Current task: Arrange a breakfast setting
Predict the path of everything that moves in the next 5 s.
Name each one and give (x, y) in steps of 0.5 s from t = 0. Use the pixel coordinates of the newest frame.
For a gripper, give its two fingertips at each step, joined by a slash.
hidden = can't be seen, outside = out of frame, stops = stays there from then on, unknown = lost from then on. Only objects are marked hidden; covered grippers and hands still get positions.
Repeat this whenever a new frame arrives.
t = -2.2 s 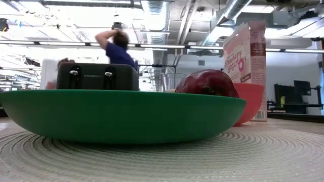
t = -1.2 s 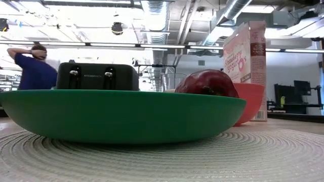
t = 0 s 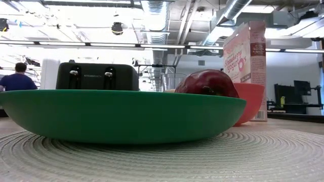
metal spoon with teal and white handle: hidden hidden hidden hidden hidden hidden (255, 5) (255, 9) (265, 20) (292, 41) (294, 64)
robot's right gripper: outside outside outside outside outside outside outside outside outside/(254, 3) (281, 27)/(289, 35) (273, 67)/(281, 75)

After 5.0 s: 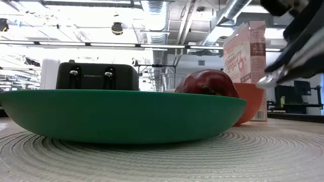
metal spoon with teal and white handle: (294, 64) (293, 85) (293, 103) (293, 111) (291, 109) (288, 118) (285, 128) (283, 133) stops
robot's left gripper: outside outside outside outside outside outside outside outside outside (66, 30)/(54, 20) (56, 33)/(38, 24)
robot's right gripper: (273, 67)/(281, 75) (275, 96)/(284, 103) (271, 101)/(280, 109) (266, 111)/(275, 117) (266, 105)/(280, 116) (255, 81)/(279, 101) outside outside outside outside outside

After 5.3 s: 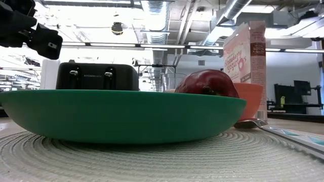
robot's left gripper: (53, 33)/(34, 23) (55, 34)/(36, 24) (56, 34)/(37, 26) (61, 35)/(45, 30) (62, 35)/(46, 30) (62, 35)/(46, 30) (65, 36)/(51, 32) (67, 37)/(54, 33) stops
robot's right gripper: outside outside outside outside outside/(257, 1) (247, 25)/(243, 34) (248, 54)/(244, 61) (255, 70)/(251, 77) (255, 69)/(250, 75) (255, 71)/(252, 79) (255, 71)/(252, 79)

